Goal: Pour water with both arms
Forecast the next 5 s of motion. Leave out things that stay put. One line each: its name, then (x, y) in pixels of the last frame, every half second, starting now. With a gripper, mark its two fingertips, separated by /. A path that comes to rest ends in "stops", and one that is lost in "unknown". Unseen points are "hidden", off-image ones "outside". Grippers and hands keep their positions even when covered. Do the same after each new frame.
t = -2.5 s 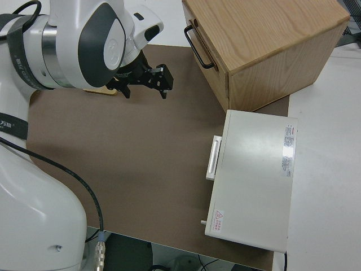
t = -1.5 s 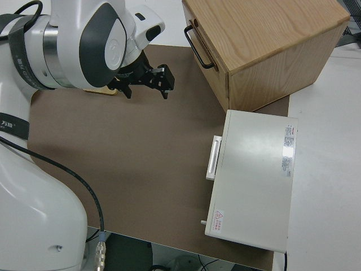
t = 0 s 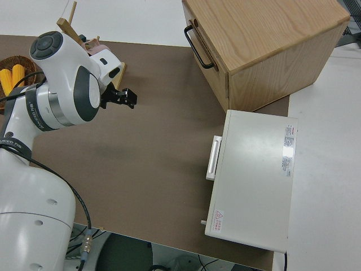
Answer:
robot's right gripper: (132, 106)/(107, 106) (111, 107)/(86, 107) (114, 99)/(91, 101) (114, 84)/(92, 89) (111, 67)/(89, 72) (111, 63)/(91, 67) (108, 57)/(97, 61) (107, 54)/(100, 57) (105, 55)/(102, 56) (107, 54)/(105, 55) (106, 53)/(105, 54)

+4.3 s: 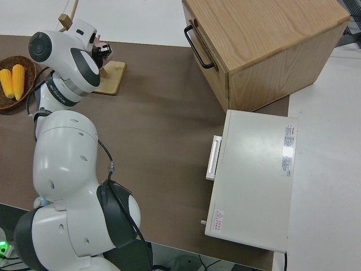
pink mug: (98, 55) (98, 54) (100, 53) (105, 51) (115, 50) (124, 49) (119, 79) (110, 117) (72, 132) (50, 135) (41, 132)
robot's right gripper: (107, 55)/(105, 55) (106, 54)/(105, 54) (107, 53)/(106, 53) (114, 47)/(113, 48) (124, 45)/(123, 46) (135, 44)/(134, 45) (149, 77)/(148, 78) (124, 117)/(122, 117) (78, 139)/(76, 139) (53, 152)/(52, 151) (40, 139)/(39, 138)

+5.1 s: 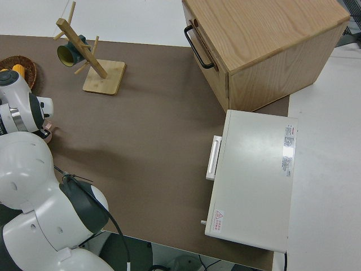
clear bottle with white top: hidden hidden hidden hidden hidden hidden (3, 138) (5, 144) (5, 145) (5, 147) hidden
robot's left gripper: outside outside outside outside outside outside (9, 144)/outside (11, 152)/outside (12, 155)/outside stops
robot's right gripper: (41, 139)/(40, 138) (43, 139)/(40, 137) (38, 133)/(24, 120) (35, 119)/(19, 102) (70, 108)/(49, 93) (119, 100)/(94, 91) (172, 95)/(144, 94) (184, 90)/(153, 92) (186, 90)/(154, 94) (186, 92)/(153, 96) (182, 96)/(150, 100)

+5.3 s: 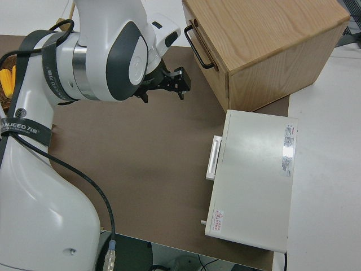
robot's left gripper: (14, 156)/(1, 153) (13, 156)/(1, 153) (12, 155)/(0, 152) (15, 149)/(3, 146) (14, 146)/(2, 144) (8, 143)/outside outside outside outside outside outside
robot's right gripper: (181, 97)/(148, 100) (176, 94)/(144, 98) (173, 94)/(140, 98) stops

